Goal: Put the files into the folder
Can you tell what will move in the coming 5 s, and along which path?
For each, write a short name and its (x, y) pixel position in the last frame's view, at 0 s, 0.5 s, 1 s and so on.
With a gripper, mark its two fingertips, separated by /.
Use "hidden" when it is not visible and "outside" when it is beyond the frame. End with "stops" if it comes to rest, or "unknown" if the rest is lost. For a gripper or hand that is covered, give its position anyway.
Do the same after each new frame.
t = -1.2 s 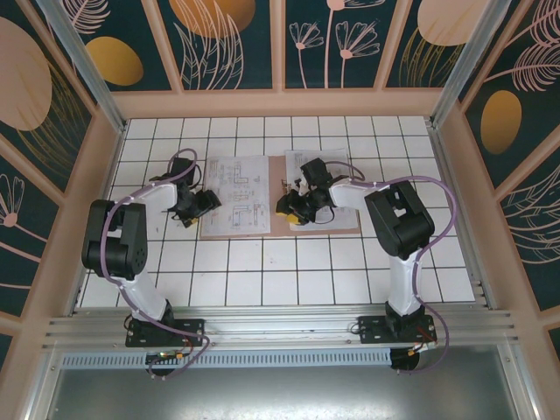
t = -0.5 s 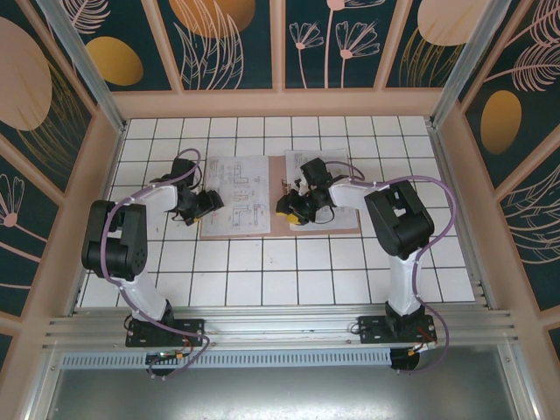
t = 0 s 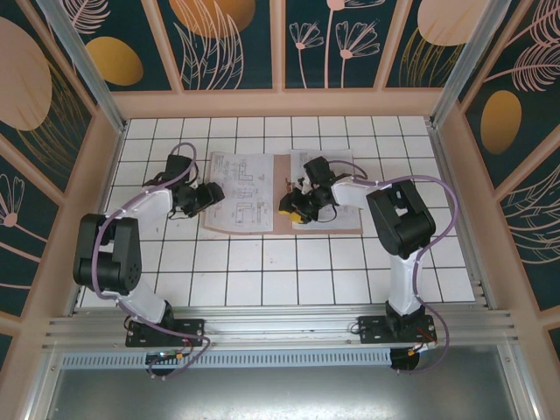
pink folder: (282, 193) (284, 189) (283, 185) (265, 181) (263, 179) (276, 182) (283, 188) stops
printed paper sheet: (241, 192) (244, 183) (243, 176) (226, 168) (222, 163) hidden hidden hidden hidden hidden hidden
printed paper sheet: (324, 190) (324, 190) (319, 188) (294, 185) (282, 185) (282, 185) hidden hidden hidden hidden hidden
robot's left gripper: (205, 207)/(221, 198) (224, 196)/(230, 190) (225, 187)/(225, 186) (203, 176)/(204, 176) (214, 169)/(220, 167) (273, 172)/(289, 165) (299, 192)/(313, 182) (285, 183)/(305, 168) (211, 175)/(236, 157) (158, 200)/(189, 184) (158, 201)/(191, 189)
robot's right gripper: (280, 213)/(290, 219) (281, 213)/(290, 219) (276, 206)/(290, 215) (313, 188)/(323, 198) (310, 202)/(315, 207) (309, 201)/(315, 207) (340, 183)/(348, 190) (336, 172)/(359, 187) (360, 159)/(386, 172) (381, 196)/(411, 206) (385, 194)/(414, 201)

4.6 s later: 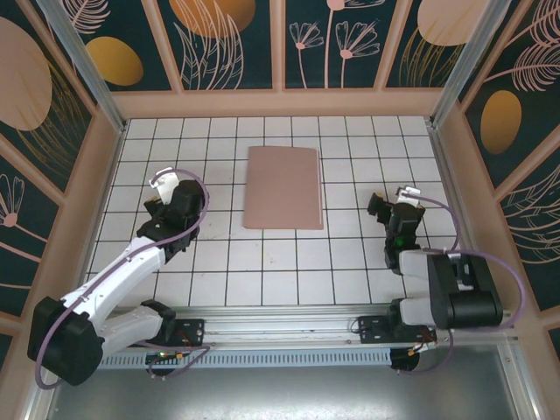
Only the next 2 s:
robot's left gripper: (158, 197)/(189, 183) (157, 201)/(190, 190) (142, 202)/(173, 191) (148, 192)/(180, 184) (141, 201)/(173, 192)

